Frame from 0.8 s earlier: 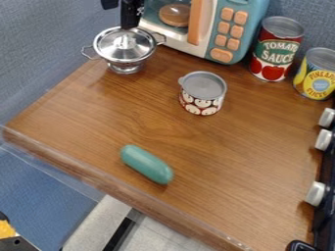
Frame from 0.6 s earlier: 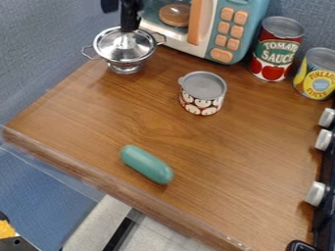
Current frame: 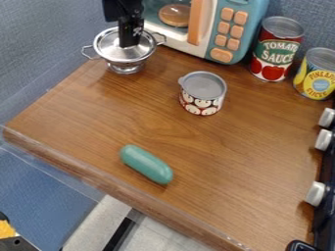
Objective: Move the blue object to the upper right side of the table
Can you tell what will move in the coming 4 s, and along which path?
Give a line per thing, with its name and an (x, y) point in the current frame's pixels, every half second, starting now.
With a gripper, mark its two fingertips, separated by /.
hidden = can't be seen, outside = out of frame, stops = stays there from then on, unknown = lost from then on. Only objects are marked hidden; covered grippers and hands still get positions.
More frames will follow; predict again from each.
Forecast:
teal toy cucumber: (147, 164) (147, 164) (147, 164) (147, 162) (148, 158) (156, 152) (193, 132) (230, 112) (252, 101)
black robot gripper: (124, 47)/(111, 21) (109, 105)/(108, 71) (111, 153)/(120, 119) (117, 171)/(129, 140) (125, 169)/(135, 144) (141, 165)/(146, 144) (181, 149)/(180, 129) (222, 133)/(213, 114) (246, 124)/(233, 105)

